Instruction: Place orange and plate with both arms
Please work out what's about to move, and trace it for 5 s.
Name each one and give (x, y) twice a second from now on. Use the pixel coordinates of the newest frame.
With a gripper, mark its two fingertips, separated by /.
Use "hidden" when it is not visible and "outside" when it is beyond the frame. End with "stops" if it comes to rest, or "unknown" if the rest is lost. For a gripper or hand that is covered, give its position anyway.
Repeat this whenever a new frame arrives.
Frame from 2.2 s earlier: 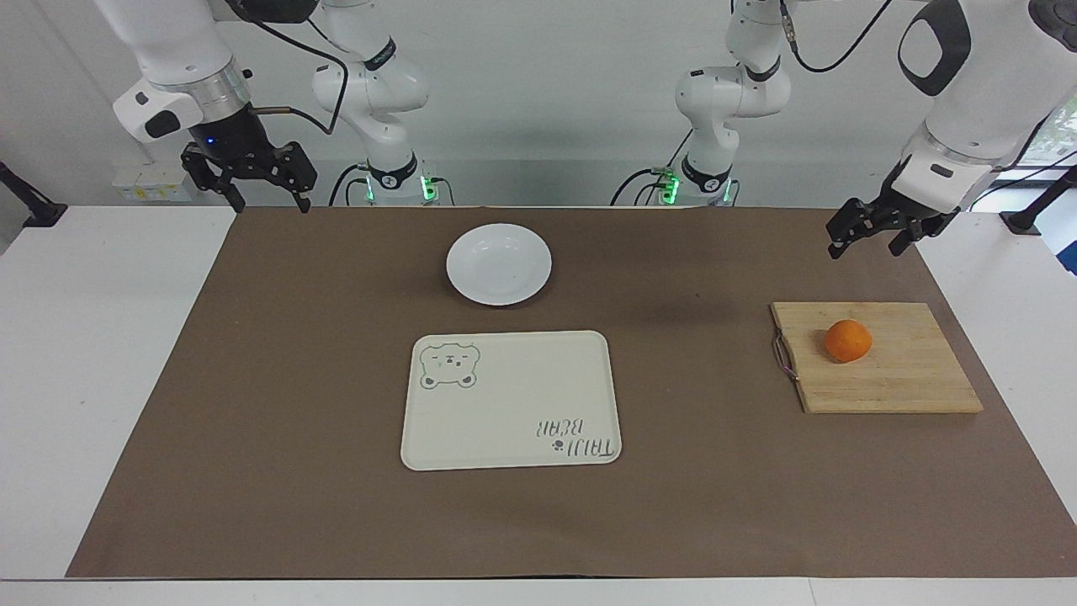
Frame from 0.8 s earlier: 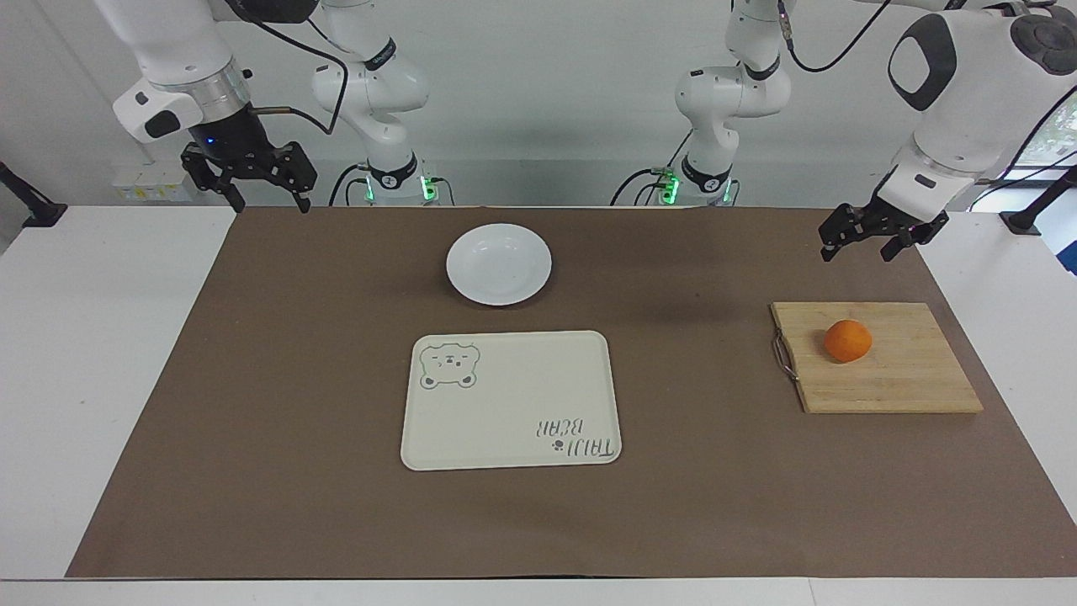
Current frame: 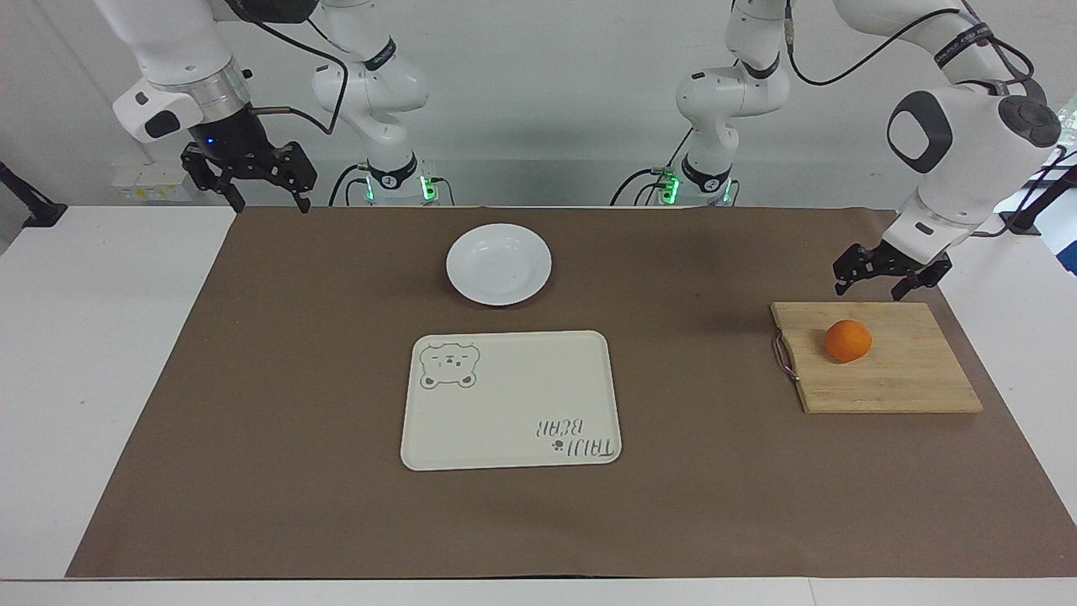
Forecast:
orange: (846, 340) (846, 340) (851, 342) (851, 342) (849, 345) (869, 346) (860, 309) (849, 271) (819, 268) (679, 268) (587, 268)
robot's left gripper: (843, 292)/(896, 296) (840, 312)/(890, 318) (846, 333)/(893, 335) (827, 338)/(868, 340) (828, 342)/(860, 344) (846, 343)/(880, 345) (839, 317)/(877, 316) (822, 265)/(863, 263) (794, 264)/(835, 263) (668, 264)/(709, 266) (570, 266)/(606, 268)

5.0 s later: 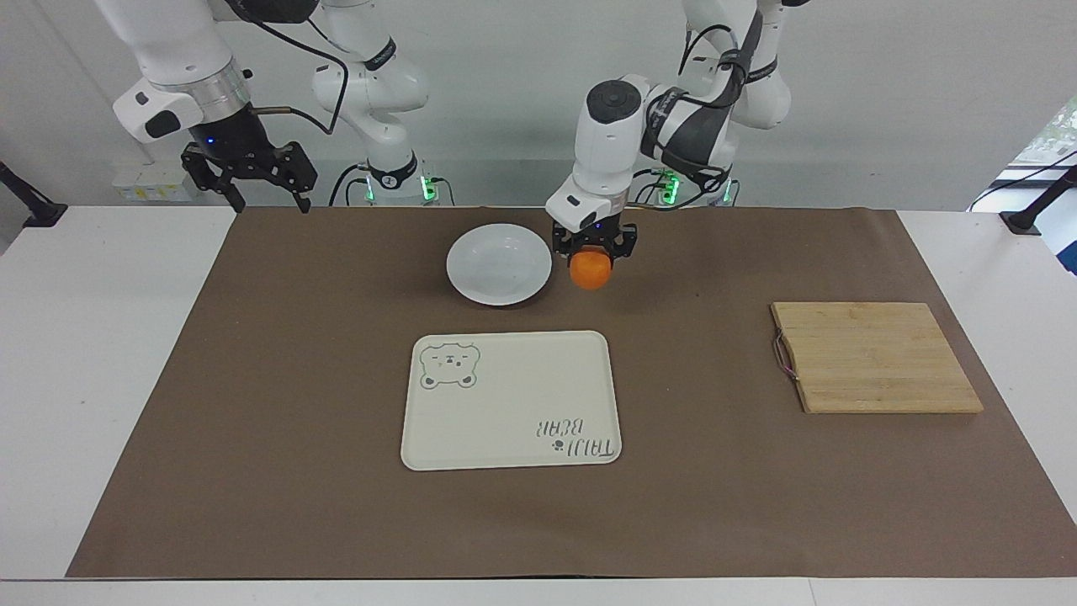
orange: (591, 268) (543, 271) (528, 261) (510, 265) stops
robot's left gripper: (574, 265)/(611, 267) (526, 271)/(560, 271) (509, 262)/(542, 263) (482, 269)/(520, 268) (499, 269)/(541, 264) (585, 278)/(632, 272) (710, 299)/(761, 295) (809, 302)/(864, 301) (843, 281)/(897, 279) (838, 244)/(891, 241) (832, 232)/(886, 229)
robot's right gripper: (243, 207)/(304, 208) (243, 207)/(304, 208) (243, 207)/(304, 208) (243, 207)/(304, 208) (243, 207)/(304, 207) (250, 209)/(312, 206) (320, 243)/(366, 229) (392, 282)/(426, 264) (431, 284)/(457, 265) (441, 280)/(463, 262) (449, 273)/(469, 256)

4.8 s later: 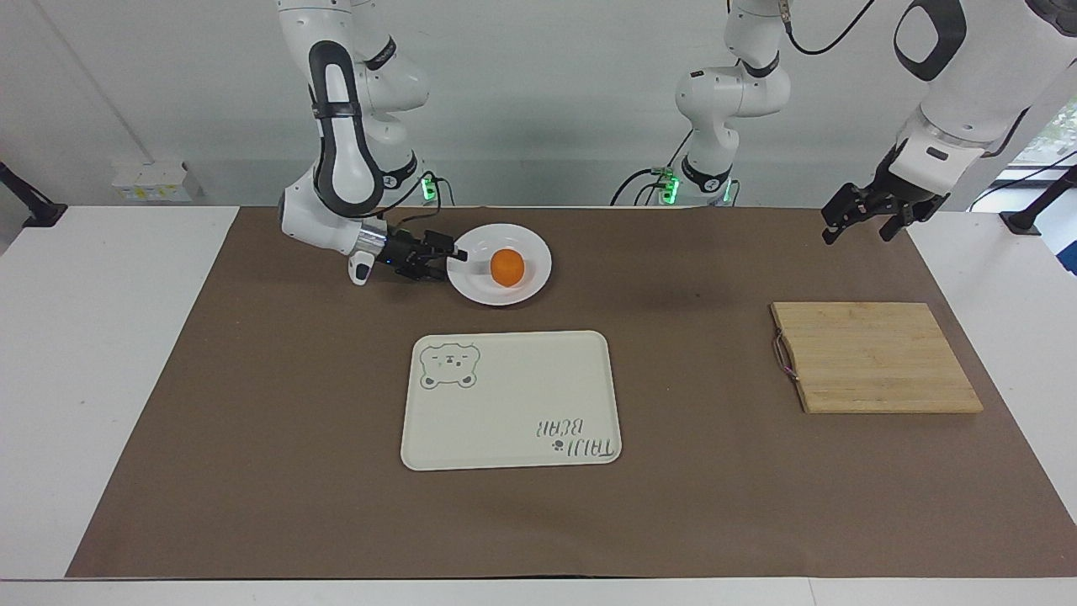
orange: (507, 268) (507, 268) (518, 268) (529, 275) (543, 261) (546, 310) (548, 368) (548, 382) (546, 386) stops
white plate: (498, 264) (498, 264) (507, 263) (513, 263) (520, 268) (525, 303) (529, 352) (529, 366) (527, 371) stops
robot's right gripper: (445, 276)/(466, 258) (458, 271)/(478, 254) (469, 268)/(476, 262) (474, 269)/(475, 268) (478, 272)/(479, 270) (480, 301)/(481, 300) (480, 355)/(481, 354) (482, 370)/(483, 369) (480, 375)/(482, 374) (454, 383)/(478, 369) (405, 373)/(443, 360)

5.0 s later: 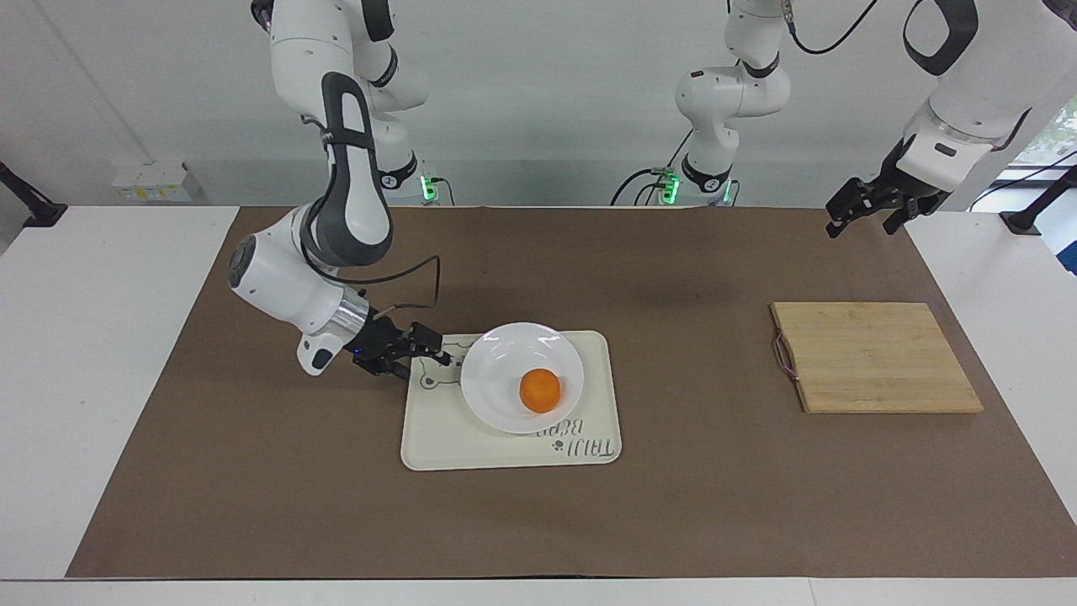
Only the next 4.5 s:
robot's right gripper: (410, 375)/(447, 362) (325, 341)/(372, 333) (265, 301)/(318, 299) (222, 227)/(281, 229) (222, 214)/(282, 219) (242, 215)/(304, 217) (239, 217)/(300, 219) stops

